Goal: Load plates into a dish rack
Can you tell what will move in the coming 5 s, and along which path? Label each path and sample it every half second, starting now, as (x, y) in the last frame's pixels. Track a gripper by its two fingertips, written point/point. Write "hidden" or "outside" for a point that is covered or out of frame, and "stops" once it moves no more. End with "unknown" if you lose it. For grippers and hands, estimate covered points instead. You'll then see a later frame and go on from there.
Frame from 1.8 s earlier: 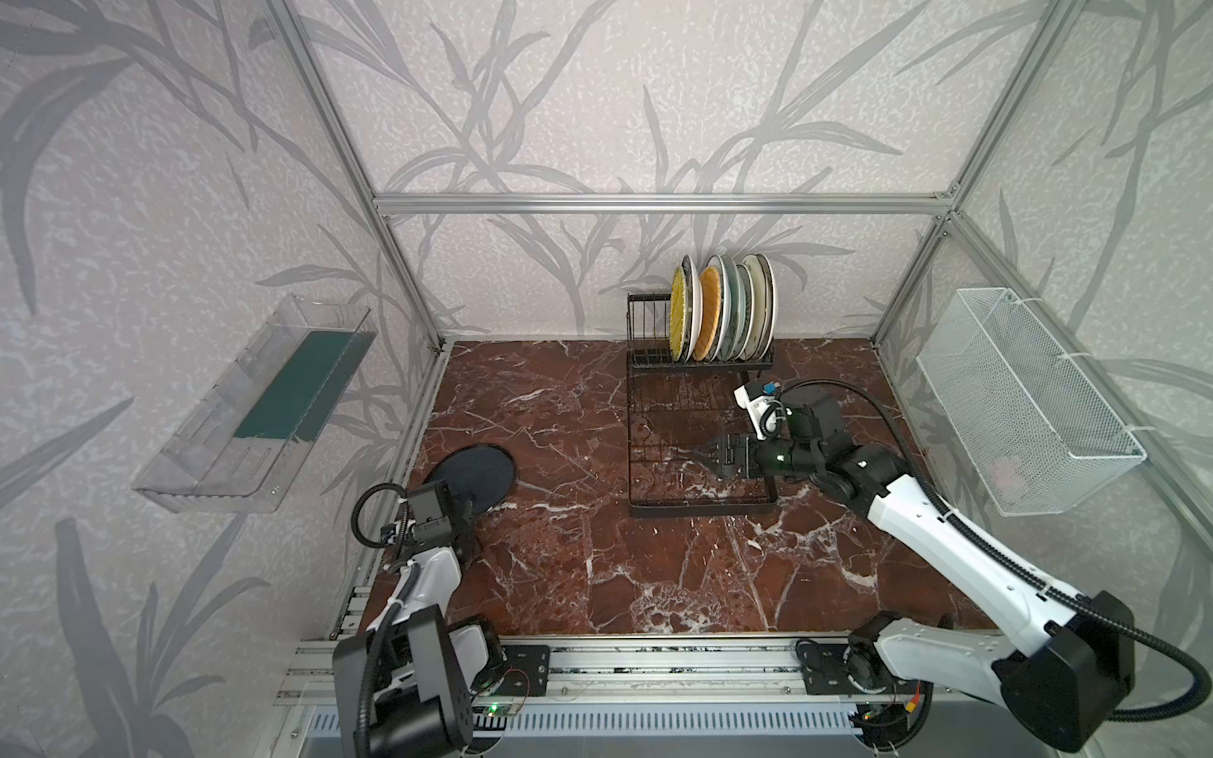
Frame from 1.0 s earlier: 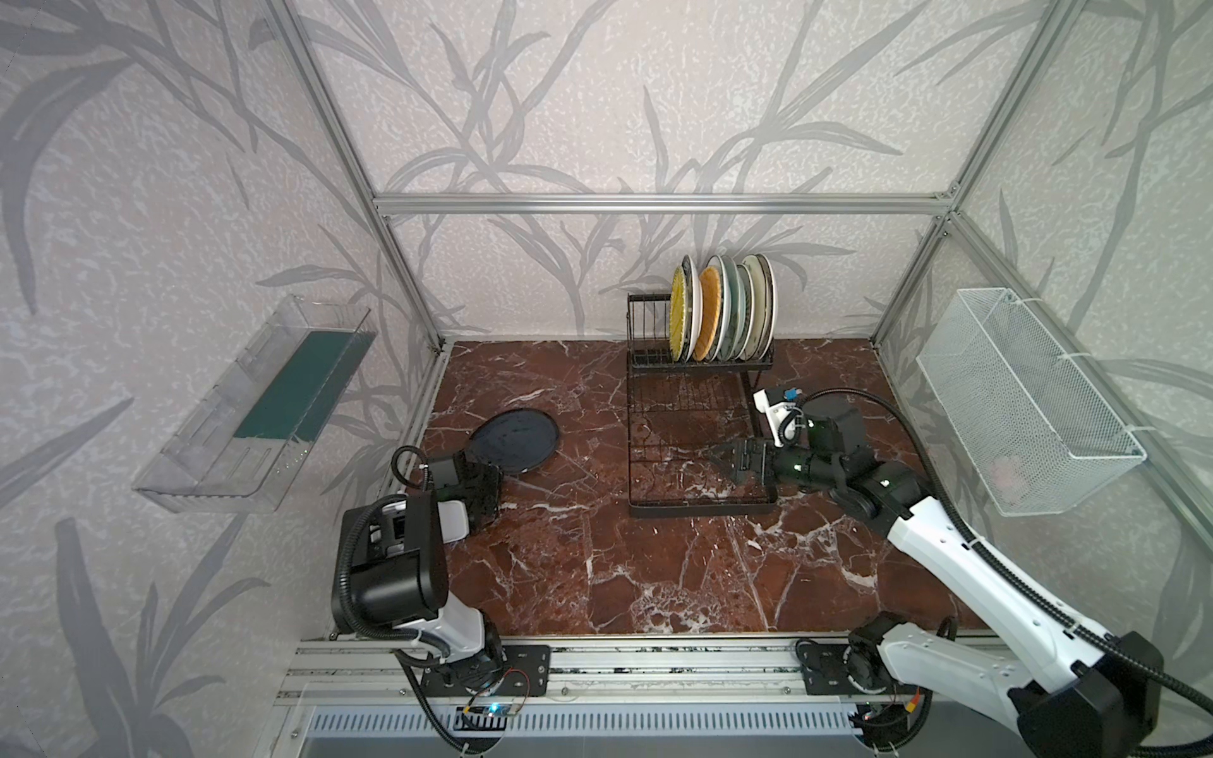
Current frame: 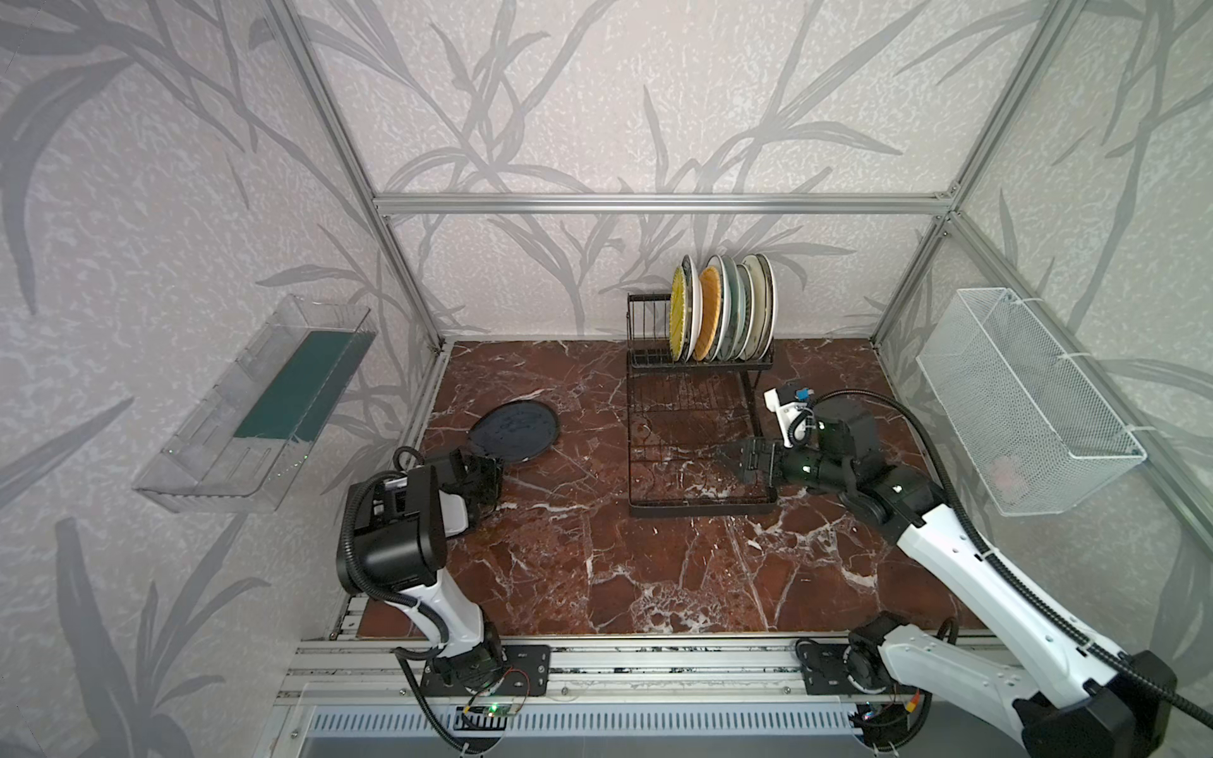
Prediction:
dark round plate: (514, 432) (517, 430) (521, 415) (555, 424) (589, 432) (593, 432) (595, 432) (616, 432) (641, 334) (643, 280) hidden
robot's left gripper: (501, 460)/(501, 458) (505, 461)/(505, 459) (508, 448)/(508, 447) (534, 452)/(534, 451) (562, 459)/(562, 458) (564, 458)/(565, 457) (565, 458)/(565, 457) (556, 452)/(562, 431) (529, 420)/(551, 401) (536, 446)/(562, 430) (557, 456)/(579, 451)
robot's right gripper: (718, 451)/(754, 450) (717, 451)/(753, 451) (710, 448)/(744, 447) (679, 431)/(708, 430) (639, 432)/(660, 431) (631, 425)/(641, 426) (632, 428)/(636, 429) (653, 427)/(656, 428) (676, 317)/(682, 317) (663, 271)/(670, 271) (666, 276)/(673, 275)

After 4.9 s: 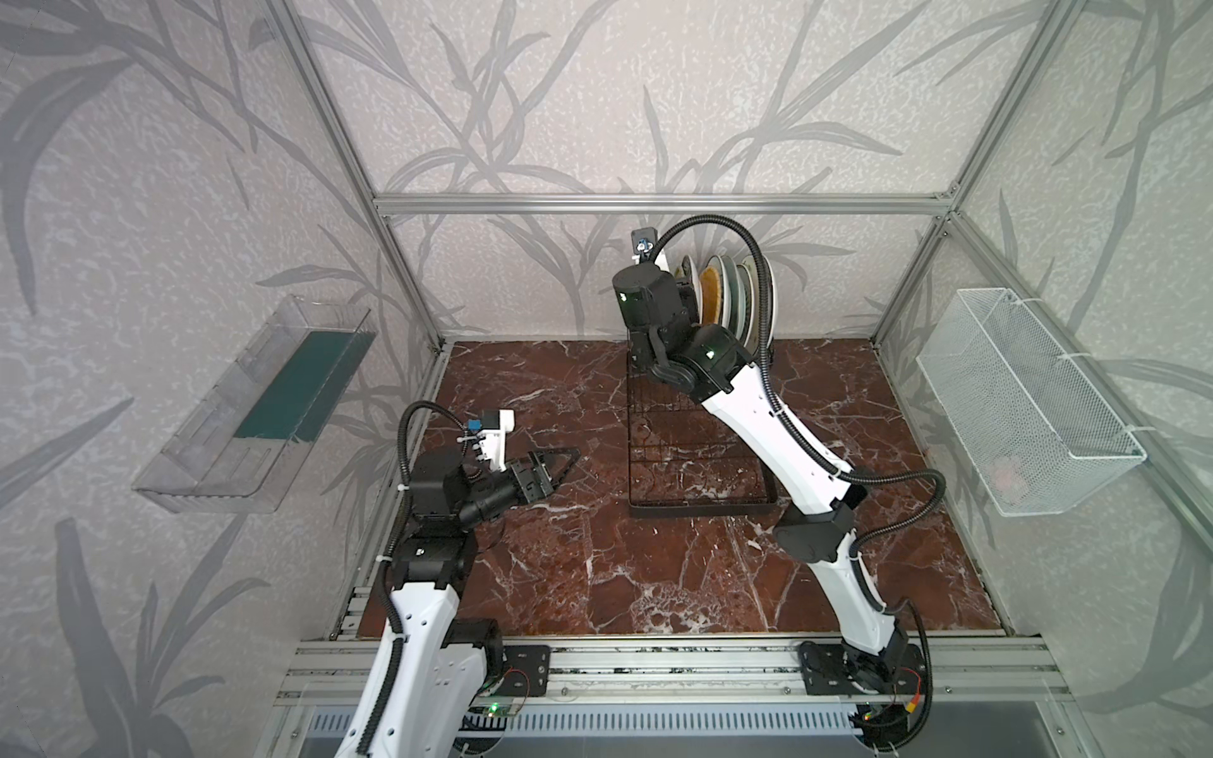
robot's left gripper: (556, 458)/(578, 452) (559, 452)/(580, 449) (561, 451)/(581, 448) (561, 450)/(582, 448) (561, 450)/(582, 448) (561, 450)/(581, 448) (561, 450)/(582, 448) (561, 450)/(581, 448) (561, 452)/(581, 449) (576, 415)/(603, 407) (492, 415)/(541, 397)
robot's right gripper: (665, 276)/(671, 275) (671, 271)/(677, 270) (663, 280)/(669, 279) (664, 284)/(670, 283) (667, 289)/(672, 288) (661, 289)/(680, 286) (649, 285)/(680, 280) (645, 262)/(697, 252) (699, 281)/(767, 256) (843, 350)/(905, 359) (844, 422)/(892, 443)

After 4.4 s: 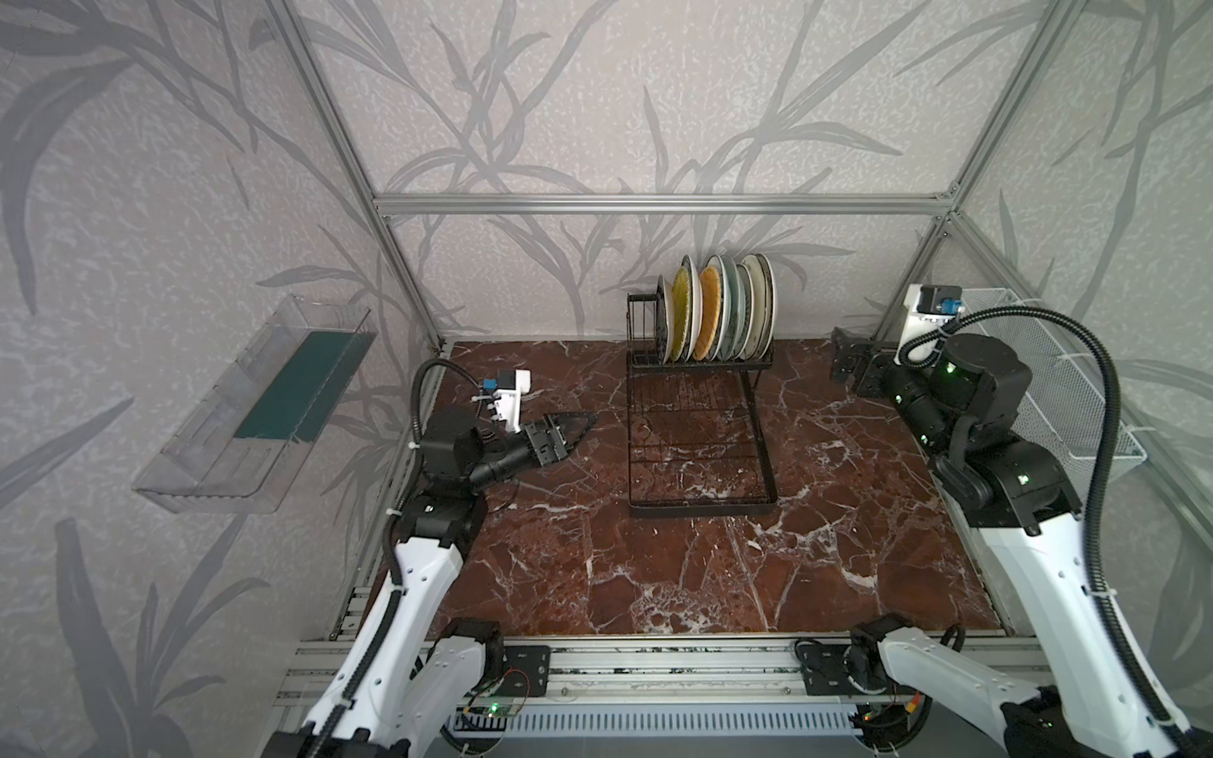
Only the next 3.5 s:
robot's left gripper: (574, 422)/(596, 416) (508, 408)/(556, 391) (462, 453)/(513, 439) stops
robot's right gripper: (832, 332)/(897, 335) (839, 416)/(889, 434) (837, 436)/(883, 456) (822, 438)/(869, 450) (815, 427)/(864, 433) (796, 438)/(844, 439) (786, 443)/(832, 442) (781, 442)/(826, 439)

